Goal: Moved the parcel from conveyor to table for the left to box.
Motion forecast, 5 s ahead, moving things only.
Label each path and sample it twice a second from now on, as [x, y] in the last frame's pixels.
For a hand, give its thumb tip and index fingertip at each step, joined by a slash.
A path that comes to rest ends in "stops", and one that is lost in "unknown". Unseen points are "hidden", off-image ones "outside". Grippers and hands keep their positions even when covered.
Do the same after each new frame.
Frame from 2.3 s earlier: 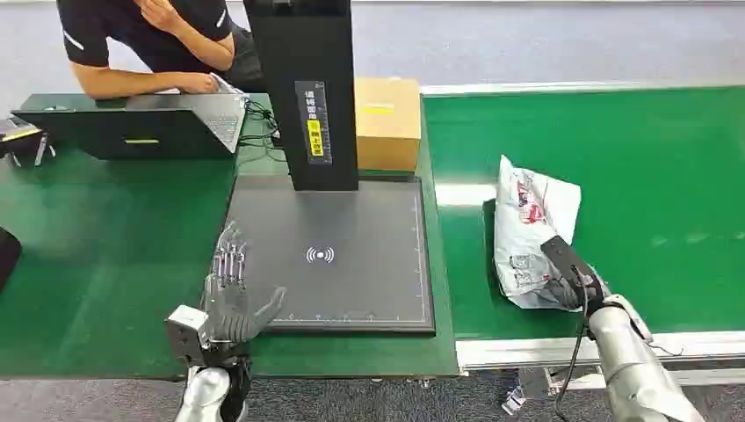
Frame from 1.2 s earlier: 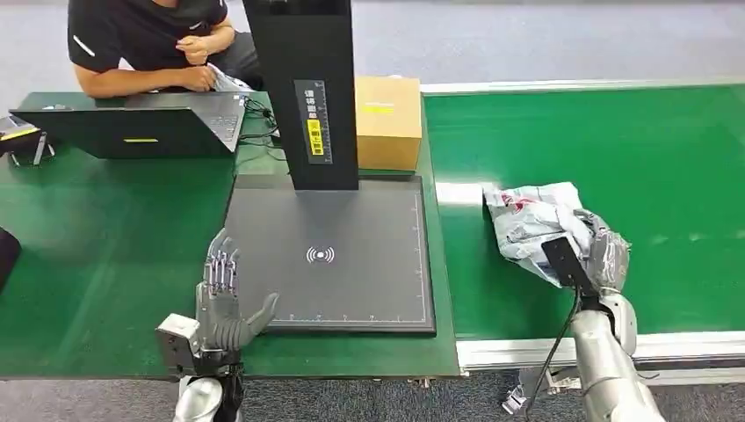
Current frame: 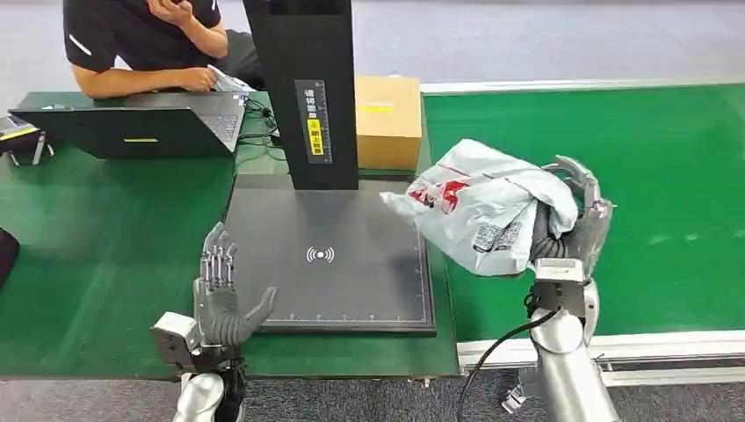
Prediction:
white plastic parcel with red print: [487, 209] [388, 225] [324, 247] [309, 259] [312, 276] [314, 286] stops
left robot hand: [275, 288]/[221, 223] [276, 275]/[222, 211] [280, 272]/[225, 207] [281, 276]/[227, 211] [278, 278]/[224, 216] [277, 280]/[222, 219] [274, 284]/[218, 223] [276, 290]/[220, 225] [317, 302]/[271, 222] [365, 321]/[333, 230] [373, 324]/[352, 249]
right robot hand: [541, 205]/[548, 164] [409, 217]/[416, 182] [330, 240]/[343, 199] [321, 264]/[324, 190] [337, 267]/[336, 175] [369, 259]/[380, 167] [420, 269]/[448, 183] [467, 287]/[509, 211] [468, 293]/[508, 219] stops
human hand on the right: [168, 1]/[153, 0] [167, 26]/[157, 28] [171, 53]/[163, 62] [174, 64]/[167, 75] [182, 54]/[175, 61] [213, 70]/[213, 77] [228, 86]/[233, 94] stops

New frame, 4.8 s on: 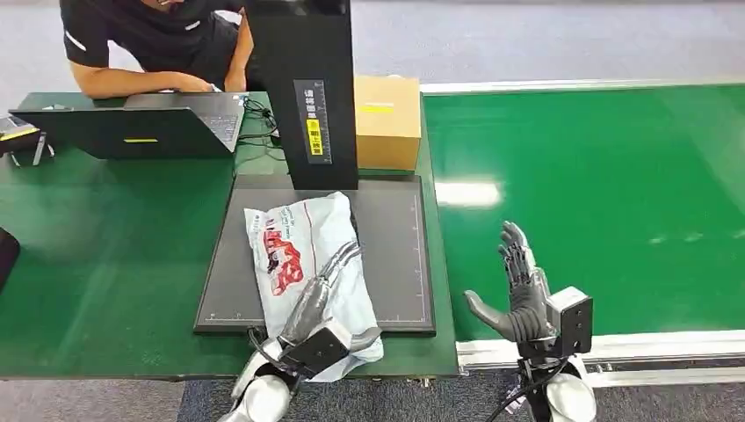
white plastic parcel with red print: [314, 286] [312, 287] [310, 288] [309, 291] [309, 291] [310, 291] [309, 291] [293, 290] [235, 274] [172, 263] [101, 260]
left robot hand: [380, 331]/[355, 242] [362, 314]/[347, 260] [345, 296]/[339, 277] [346, 298]/[340, 272] [350, 312]/[319, 240] [347, 309]/[330, 250] [346, 305]/[330, 262] [319, 292]/[298, 271] [257, 266]/[231, 253] [193, 247]/[166, 238] [127, 238]/[105, 228]
right robot hand: [466, 293]/[506, 222] [467, 291]/[509, 222] [469, 290]/[511, 223] [474, 289]/[518, 223] stops
human hand on the right: [226, 86]/[231, 94] [225, 86]/[231, 94] [225, 86]/[231, 94] [250, 89]/[256, 94] [254, 89]/[260, 94] outside outside [245, 85]/[256, 93] stops

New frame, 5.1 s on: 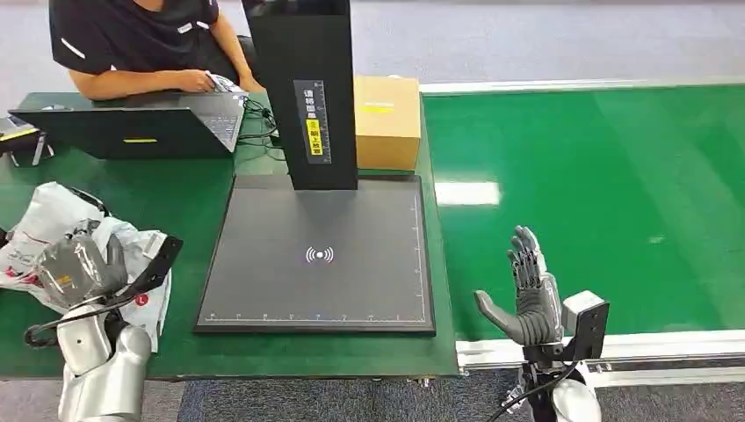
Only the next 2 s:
left robot hand: [114, 237]/[93, 226] [101, 240]/[71, 222] [134, 237]/[84, 212] [168, 233]/[97, 202] [187, 231]/[105, 196]
right robot hand: [476, 291]/[518, 226] [475, 290]/[517, 226] [472, 285]/[513, 219] [469, 280]/[510, 212] [467, 276]/[508, 207]

